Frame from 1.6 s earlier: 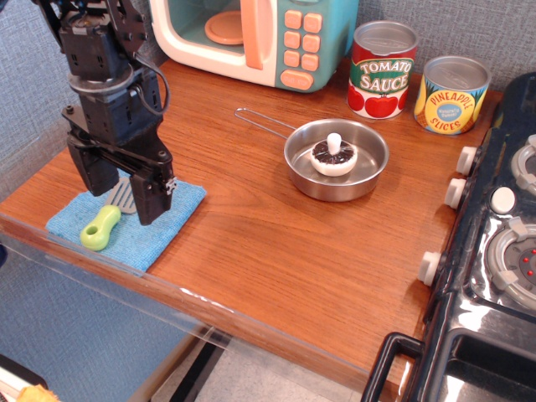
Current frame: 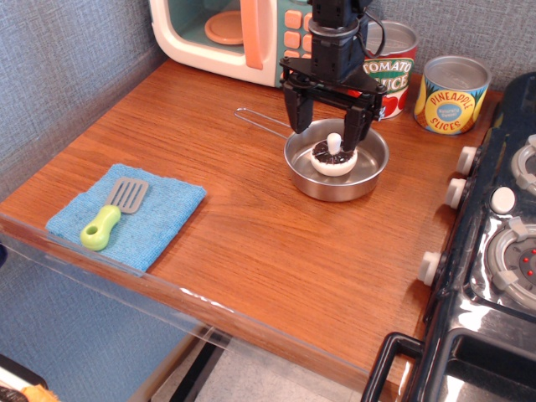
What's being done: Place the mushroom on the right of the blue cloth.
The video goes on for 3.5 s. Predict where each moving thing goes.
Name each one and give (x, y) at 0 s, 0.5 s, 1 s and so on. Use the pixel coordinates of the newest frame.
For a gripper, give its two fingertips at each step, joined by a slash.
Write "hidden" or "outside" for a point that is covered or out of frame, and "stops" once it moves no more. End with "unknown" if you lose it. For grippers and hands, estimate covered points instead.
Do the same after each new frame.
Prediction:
white and black mushroom: (334, 156) (331, 155) (323, 152) (306, 145) (227, 229) (198, 268) stops
black robot gripper: (301, 131)/(348, 150) (312, 147)/(339, 156) (311, 153)/(327, 157) (293, 147)/(310, 153) (214, 229)/(229, 237) (182, 263)/(202, 277) (168, 238)/(209, 277) (179, 181)/(226, 218)

